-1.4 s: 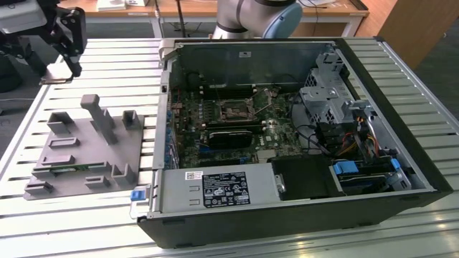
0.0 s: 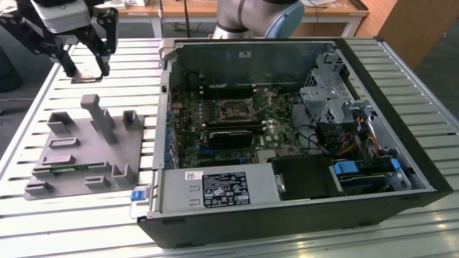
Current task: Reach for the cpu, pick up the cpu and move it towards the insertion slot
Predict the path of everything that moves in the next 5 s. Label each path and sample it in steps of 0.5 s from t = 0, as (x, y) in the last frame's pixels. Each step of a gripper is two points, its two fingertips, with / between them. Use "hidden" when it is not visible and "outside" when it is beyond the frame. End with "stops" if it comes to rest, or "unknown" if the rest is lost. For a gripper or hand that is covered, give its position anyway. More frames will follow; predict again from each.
square silver CPU chip: (87, 73) (97, 73) (106, 73) (115, 72) (123, 72) (131, 71) (138, 71) (144, 70) (150, 68) (156, 67) (162, 66)
gripper: (108, 70)/(78, 70) (117, 69)/(88, 70) (126, 69)/(97, 70) (134, 69)/(105, 70) (142, 69)/(113, 69) (150, 68)/(122, 69) (157, 68)/(129, 69) (163, 67)/(135, 68) (168, 66)/(141, 67) (173, 65)/(146, 66) (179, 63)/(152, 64)

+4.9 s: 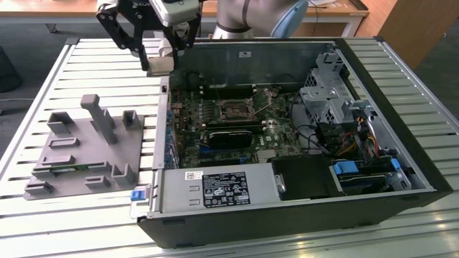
square silver CPU chip: (161, 67) (166, 64) (171, 61) (176, 58) (180, 54) (186, 52) (194, 50) (204, 49) (214, 48) (223, 47) (232, 47)
gripper: (178, 64)/(151, 65) (182, 61)/(156, 62) (187, 59)/(161, 59) (191, 56)/(166, 56) (195, 53)/(170, 53) (200, 50)/(176, 50) (208, 48)/(184, 49) (218, 47)/(195, 48) (228, 46)/(205, 46) (238, 45)/(215, 46) (246, 45)/(224, 45)

